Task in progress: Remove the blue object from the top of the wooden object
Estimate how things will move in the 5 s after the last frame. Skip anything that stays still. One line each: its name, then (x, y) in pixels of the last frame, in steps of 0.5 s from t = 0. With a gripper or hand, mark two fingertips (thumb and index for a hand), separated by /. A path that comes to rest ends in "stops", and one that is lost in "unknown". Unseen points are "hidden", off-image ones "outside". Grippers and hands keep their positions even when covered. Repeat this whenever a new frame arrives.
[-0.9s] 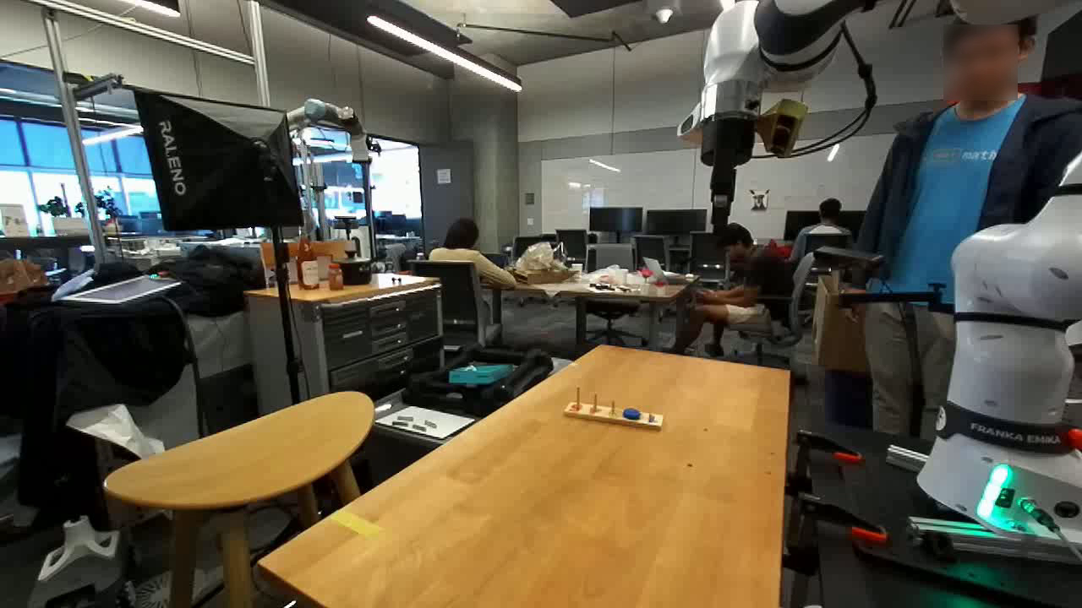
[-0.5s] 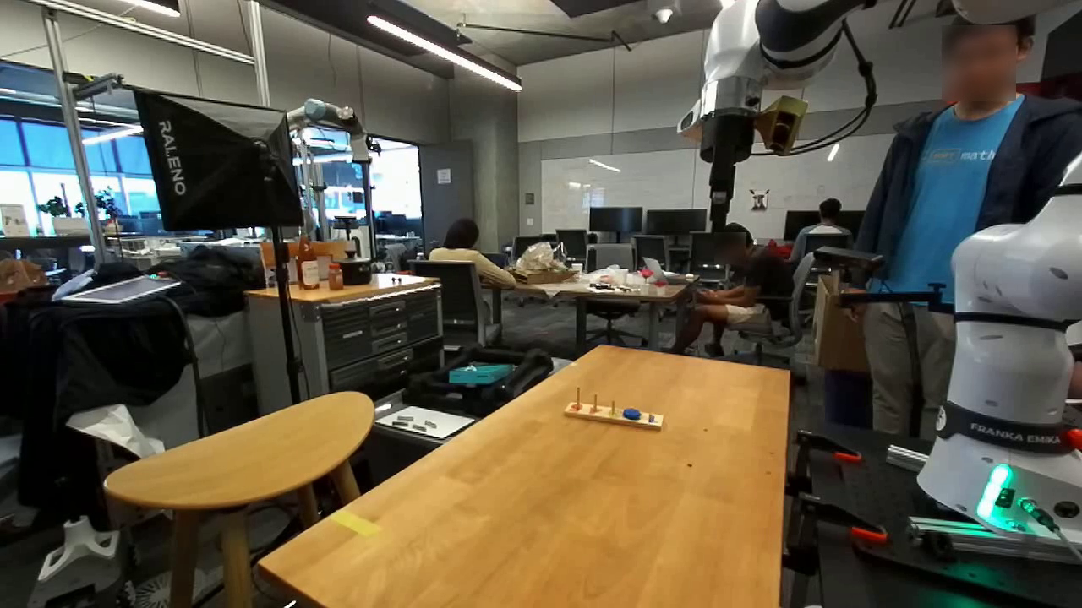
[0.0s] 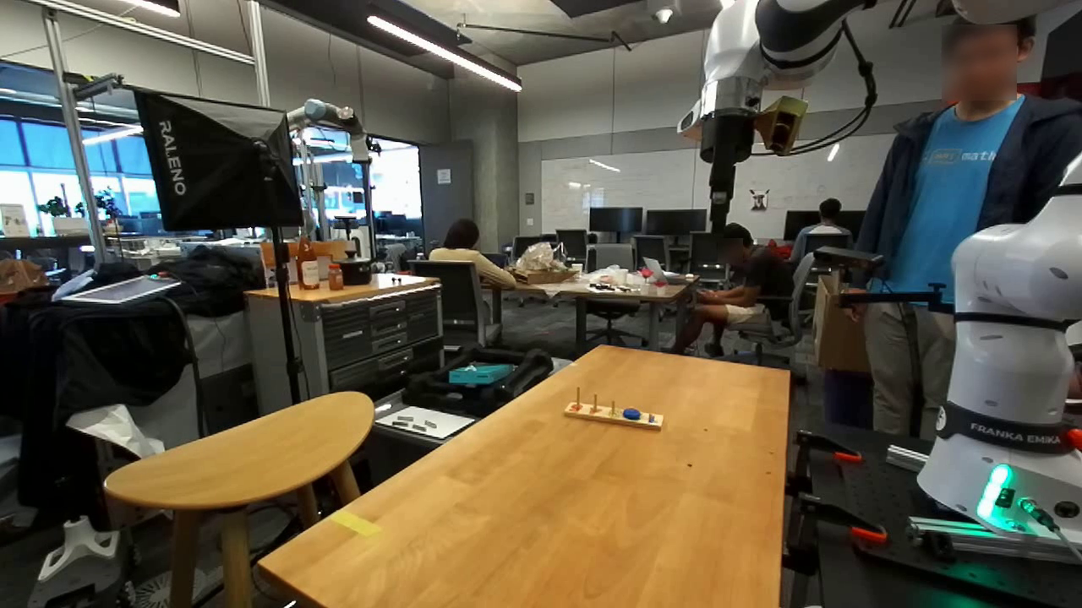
person's hand: outside (913, 324)/(901, 336) (899, 357)/(886, 367) (884, 392)/(869, 400) (872, 419)/(856, 425) (868, 425)/(852, 429) (859, 419)/(843, 424) (849, 413)/(834, 419) (853, 414)/(838, 420) (858, 415)/(842, 422) (862, 417)/(847, 424)
gripper: (718, 235)/(718, 223) (674, 248)/(670, 245) (631, 281)/(622, 289) (632, 322)/(622, 336) (644, 365)/(634, 382) (652, 392)/(643, 411) (642, 407)/(635, 423) (623, 398)/(613, 418) (626, 397)/(615, 416) (633, 405)/(624, 419) (633, 408)/(627, 416)

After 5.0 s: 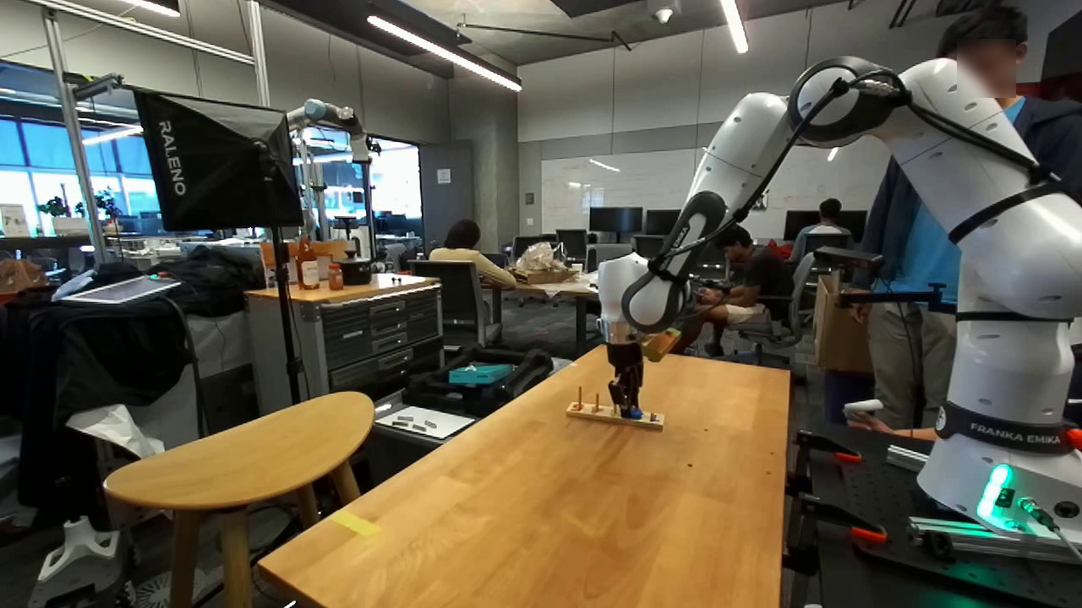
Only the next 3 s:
blue round disc: (632, 414) (616, 398) (611, 397) (621, 419) (629, 436) stops
person's hand: (862, 417)/(847, 424) (864, 388)/(849, 393) (863, 376)/(848, 381) (858, 390)/(841, 397) (858, 385)/(841, 393) (900, 323)/(884, 329) (933, 280)/(921, 289)
gripper: (633, 408)/(627, 416) (628, 404)/(620, 411) (606, 381)/(597, 387) (620, 405)/(613, 412) (630, 427)/(622, 440) (612, 394)/(599, 410) (607, 308)/(594, 316)

